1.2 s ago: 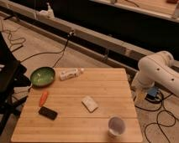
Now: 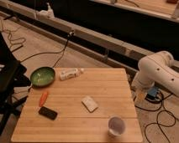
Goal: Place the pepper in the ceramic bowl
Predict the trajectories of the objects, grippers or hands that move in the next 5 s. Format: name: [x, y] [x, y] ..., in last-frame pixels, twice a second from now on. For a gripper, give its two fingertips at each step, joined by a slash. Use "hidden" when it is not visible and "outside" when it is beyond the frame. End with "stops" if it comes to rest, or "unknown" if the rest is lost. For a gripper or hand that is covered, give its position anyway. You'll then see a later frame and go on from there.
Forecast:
robot's right gripper: [138, 102]/[133, 85] [138, 102]/[133, 85] [137, 101]/[132, 85] [116, 94]/[110, 79] [95, 98]/[84, 85] [98, 98]/[87, 85] [91, 95]/[80, 85] [78, 94]/[67, 85] [78, 94]/[67, 85] [70, 95]/[59, 87] [61, 94]/[49, 88]

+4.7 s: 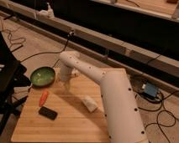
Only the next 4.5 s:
orange-red pepper: [44, 98] [44, 98] [43, 98] [44, 96] [46, 89] [47, 82] [46, 75] [45, 68] [44, 73] [43, 76]
robot's right gripper: [67, 94]/[55, 87] [57, 94]/[44, 88] [50, 99]/[36, 94] [47, 99]/[41, 97] [47, 91]/[45, 90] [51, 79]/[50, 78] [48, 70]/[47, 69] [51, 73]/[43, 64] [50, 81]/[42, 70] [48, 80]/[39, 69]

